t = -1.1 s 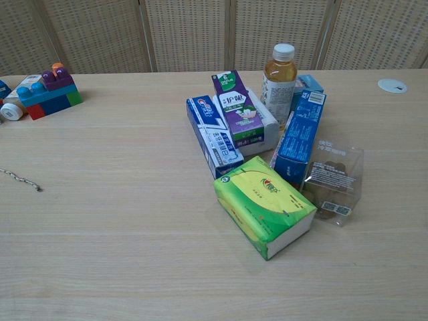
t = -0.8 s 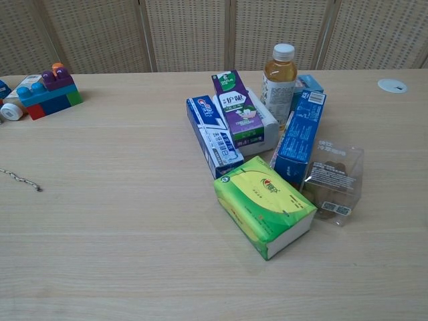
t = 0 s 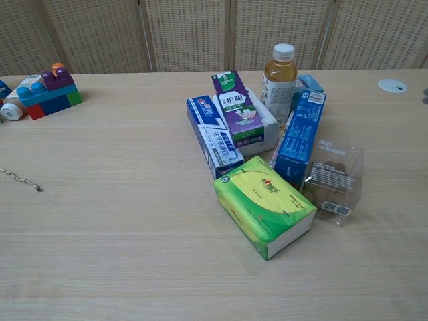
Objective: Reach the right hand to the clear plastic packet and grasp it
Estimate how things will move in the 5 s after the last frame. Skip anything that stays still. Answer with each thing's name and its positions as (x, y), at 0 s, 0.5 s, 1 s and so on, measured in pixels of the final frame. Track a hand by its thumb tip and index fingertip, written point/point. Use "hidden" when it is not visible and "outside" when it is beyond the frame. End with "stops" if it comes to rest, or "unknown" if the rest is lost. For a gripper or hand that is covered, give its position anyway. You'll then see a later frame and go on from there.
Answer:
clear plastic snack packet: (332, 182) (332, 182) (332, 182) (332, 182) (332, 182) (332, 182) (332, 174) (331, 178) (330, 173) (356, 128) (379, 64)
right robot hand: (427, 181)/(423, 92) (392, 211)/(352, 118) (359, 200)/(330, 124) (348, 193)/(331, 124) (347, 191)/(334, 130) (354, 197)/(336, 124) (336, 207)/(324, 135) (330, 195)/(326, 126) (330, 182)/(330, 142) (352, 130)/(355, 88) (381, 54)/(385, 12)

